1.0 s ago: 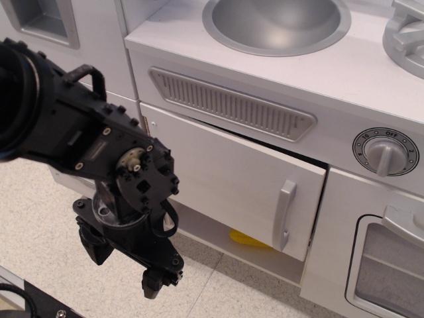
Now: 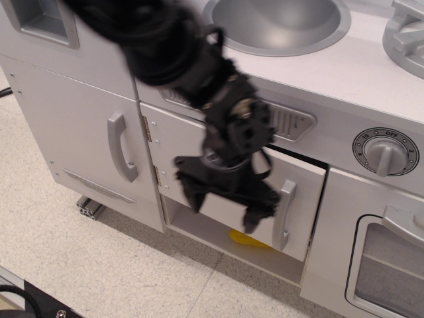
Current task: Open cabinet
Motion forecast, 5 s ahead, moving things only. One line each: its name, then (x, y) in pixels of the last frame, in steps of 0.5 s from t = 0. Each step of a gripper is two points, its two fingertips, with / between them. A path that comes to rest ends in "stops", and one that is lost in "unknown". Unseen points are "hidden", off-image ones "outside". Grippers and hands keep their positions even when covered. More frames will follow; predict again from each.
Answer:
white cabinet door: (230, 182) (230, 182) (230, 182) (226, 188) (213, 202) (204, 209) (204, 209) (201, 212) (180, 223) (94, 223) (73, 205)
black robot gripper: (196, 213)/(248, 233) (226, 213)/(267, 230) (256, 214)/(287, 228) (260, 226)/(282, 236) (230, 250)/(248, 258) (218, 242)/(243, 255) (235, 208)/(272, 227) (240, 188)/(286, 213) (197, 226)/(238, 254) (125, 217)/(166, 238) (101, 213)/(142, 233)

